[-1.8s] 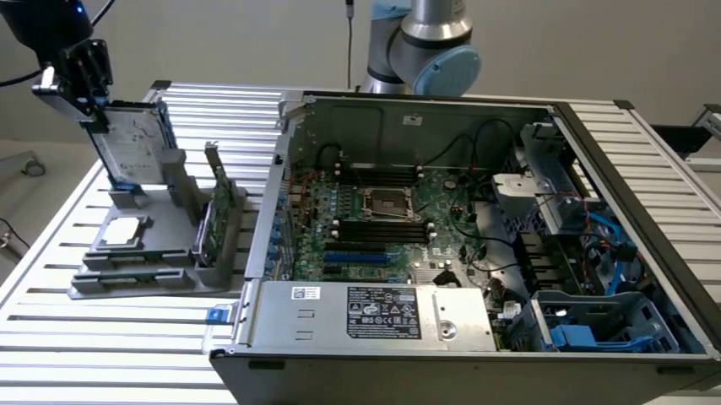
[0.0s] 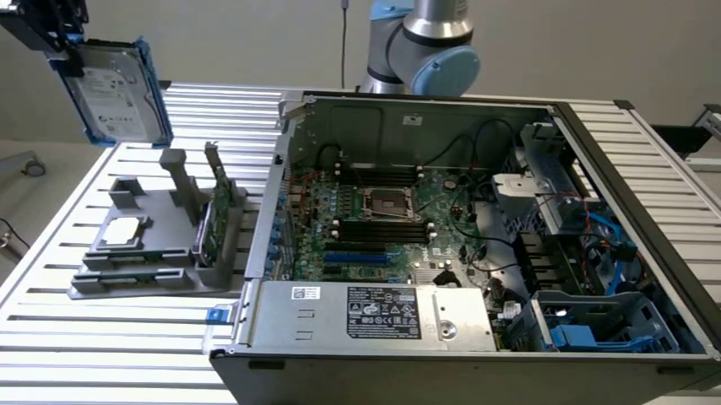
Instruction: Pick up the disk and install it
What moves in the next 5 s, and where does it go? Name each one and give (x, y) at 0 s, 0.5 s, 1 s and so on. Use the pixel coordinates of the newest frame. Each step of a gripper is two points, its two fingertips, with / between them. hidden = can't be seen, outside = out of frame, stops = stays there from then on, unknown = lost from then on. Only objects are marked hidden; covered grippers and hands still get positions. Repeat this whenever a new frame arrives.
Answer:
hard drive in blue caddy: (116, 96) (116, 81) (125, 75) (136, 70) (150, 68) (166, 63) (183, 59) (199, 54) (215, 50) (233, 47) (250, 44)
gripper: (84, 66)/(76, 75) (84, 50)/(76, 58) (92, 42)/(84, 50) (105, 40)/(98, 48) (121, 37)/(114, 45) (138, 33)/(131, 41) (154, 29)/(148, 37) (171, 23)/(165, 31) (187, 17)/(183, 25) (204, 12)/(200, 20) (223, 10)/(219, 17)

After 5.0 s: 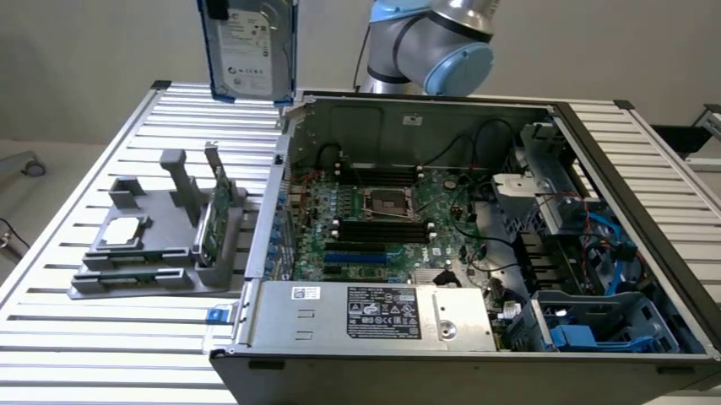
hard drive in blue caddy: (250, 44) (268, 43) (286, 43) (304, 44) (322, 45) (340, 46) (357, 47) (374, 48) (392, 49) (409, 49) (417, 52)
gripper: (223, 10)/(219, 17) (241, 9)/(239, 16) (260, 9)/(258, 16) (278, 9)/(277, 17) (297, 9)/(296, 17) (315, 10)/(315, 18) (333, 10)/(333, 18) (351, 11)/(353, 19) (369, 12)/(371, 20) (385, 13)/(387, 21) (394, 15)/(397, 24)

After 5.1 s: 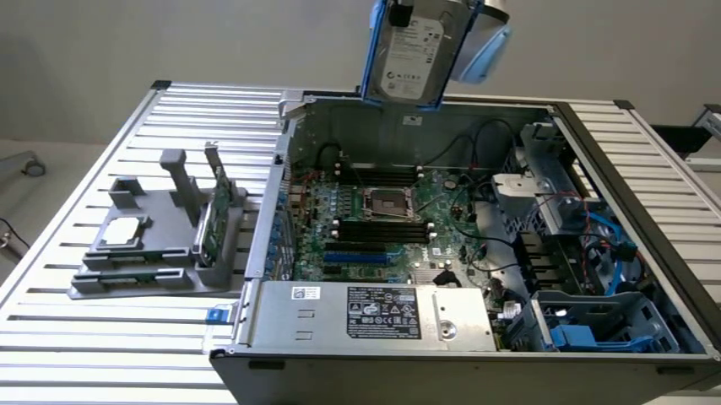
hard drive in blue caddy: (419, 53) (432, 56) (445, 60) (456, 63) (467, 66) (478, 69) (491, 72) (505, 76) (518, 80) (528, 85) (537, 92)
gripper: (396, 15)/(399, 24) (409, 17)/(412, 26) (426, 21)/(430, 30) (444, 24)/(449, 34) (452, 26)/(456, 37) (456, 29)/(461, 40) (468, 34)/(473, 45) (480, 38)/(486, 50) (492, 43)/(499, 54) (501, 49)/(508, 61) (509, 56)/(517, 69)

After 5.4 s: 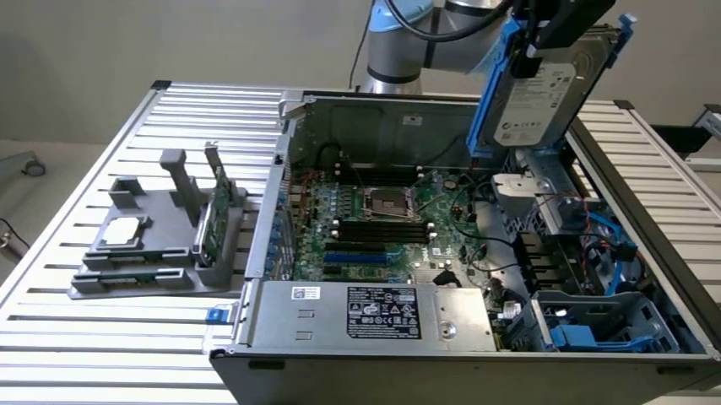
hard drive in blue caddy: (543, 97) (549, 103) (556, 109) (562, 115) (568, 121) (574, 128) (581, 136) (586, 148) (591, 162) (596, 176) (599, 189)
gripper: (514, 61)/(522, 74) (520, 67)/(529, 81) (526, 73)/(535, 87) (531, 78)/(541, 93) (537, 84)/(547, 100) (542, 90)/(553, 106) (549, 97)/(560, 114) (557, 109)/(569, 128) (568, 125)/(581, 145) (575, 141)/(589, 163) (569, 147)/(584, 170)

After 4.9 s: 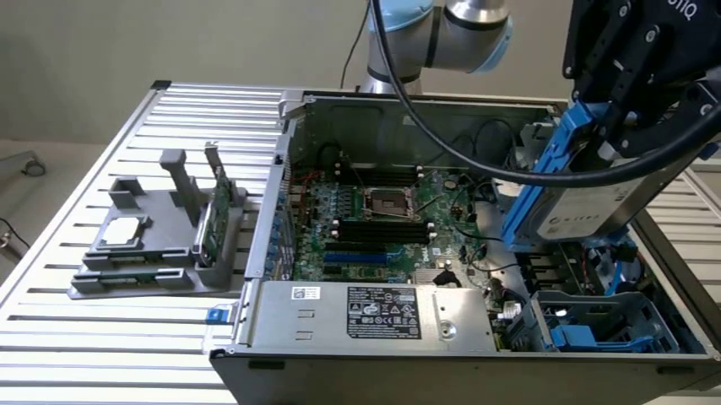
hard drive in blue caddy: (599, 187) (599, 196) (599, 205) (603, 215) (608, 220) (623, 221) (631, 225) (634, 230) (640, 234) (649, 238) (658, 242)
gripper: (571, 147)/(585, 169) (564, 150)/(579, 173) (568, 161)/(583, 186) (575, 174)/(591, 200) (578, 178)/(594, 204) (592, 179)/(609, 205) (605, 183)/(622, 209) (608, 190)/(623, 215) (609, 196)/(623, 221) (626, 197)/(640, 223) (634, 201)/(649, 226)

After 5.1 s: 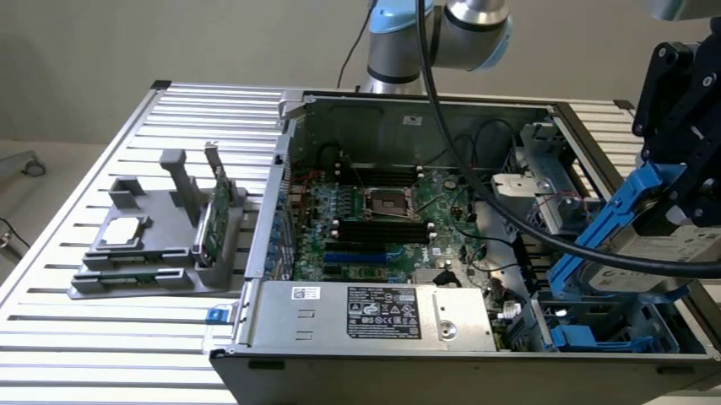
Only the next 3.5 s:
hard drive in blue caddy: (660, 243) (661, 251) (663, 259) (664, 267) (662, 269) (655, 262) (648, 254) (641, 243)
gripper: (635, 202)/(650, 228) (636, 211)/(651, 237) (637, 219)/(652, 245) (638, 226)/(654, 253) (636, 229)/(653, 255) (632, 225)/(648, 251) (624, 220)/(640, 245) (617, 207)/(632, 230)

